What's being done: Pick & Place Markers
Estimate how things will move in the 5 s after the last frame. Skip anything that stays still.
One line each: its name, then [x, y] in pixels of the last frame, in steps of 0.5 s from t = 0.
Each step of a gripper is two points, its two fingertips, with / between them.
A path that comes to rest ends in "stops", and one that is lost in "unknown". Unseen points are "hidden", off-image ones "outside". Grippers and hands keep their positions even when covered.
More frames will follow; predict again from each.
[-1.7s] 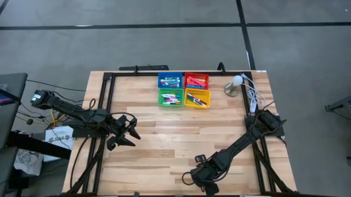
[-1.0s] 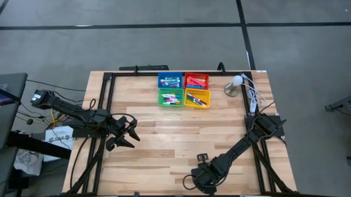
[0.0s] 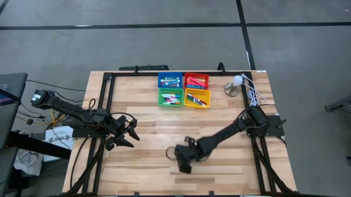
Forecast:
white marker with yellow cap: hidden [169, 145] [160, 134] [154, 123] [152, 118] stops
robot's left gripper: [140, 141]/[134, 147] [140, 140]/[133, 146] [143, 130]/[139, 137] [146, 123]/[143, 130] [151, 123]/[148, 129] [151, 116]/[148, 123] [158, 119]/[156, 127] [159, 119]/[157, 126] [158, 121]/[158, 123] stops
robot's right gripper: [181, 158]/[181, 157] [170, 147]/[170, 146] [157, 134]/[157, 132] [151, 121]/[152, 120] [150, 117]/[150, 115] [149, 117]/[149, 116] [149, 117]/[149, 116] [149, 118]/[149, 117] [149, 119]/[149, 117] [150, 123]/[150, 119] [150, 120]/[150, 114]

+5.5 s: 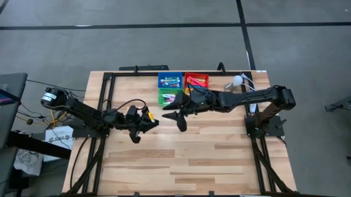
white marker with yellow cap: [152, 119] [153, 119] [158, 112] [168, 99] [174, 96] [172, 94] [170, 95] [169, 97] stops
robot's left gripper: [159, 122]/[159, 124] [160, 124]/[160, 125] [164, 116]/[164, 117] [170, 101]/[170, 102] [177, 99]/[178, 100] [173, 94]/[174, 95] [170, 99]/[170, 100] [171, 101]/[171, 103] [171, 97]/[171, 101] [169, 89]/[170, 95] [158, 94]/[157, 101]
robot's right gripper: [162, 116]/[162, 110] [180, 111]/[180, 107] [197, 112]/[196, 108] [211, 112]/[210, 109] [221, 107]/[220, 103] [218, 110]/[218, 106] stops

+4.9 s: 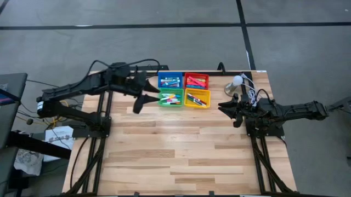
robot's left gripper: [161, 92]/[160, 99] [147, 106]/[145, 113] [134, 109]/[132, 115] [136, 114]/[135, 121] [133, 113]/[131, 120] [136, 115]/[134, 121] stops
robot's right gripper: [218, 108]/[218, 104] [218, 107]/[218, 104] [218, 107]/[218, 104] [218, 109]/[218, 106] [222, 107]/[221, 104] [226, 109]/[225, 105] [221, 112]/[221, 109] stops

